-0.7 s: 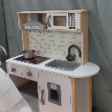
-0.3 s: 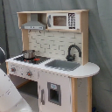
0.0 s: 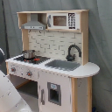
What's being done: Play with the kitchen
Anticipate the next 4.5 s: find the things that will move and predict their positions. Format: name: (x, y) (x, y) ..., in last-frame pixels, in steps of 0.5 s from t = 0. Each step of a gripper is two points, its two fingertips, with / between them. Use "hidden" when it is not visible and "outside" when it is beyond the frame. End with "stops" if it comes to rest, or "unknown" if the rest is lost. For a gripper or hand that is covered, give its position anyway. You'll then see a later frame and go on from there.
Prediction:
robot gripper: (7, 90)/(4, 91) (6, 89)/(3, 91) (6, 88)/(3, 89) (5, 86)/(2, 87) (4, 83)/(2, 83) (3, 79)/(2, 79) (4, 76)/(2, 76) (2, 73)/(1, 73) outside outside

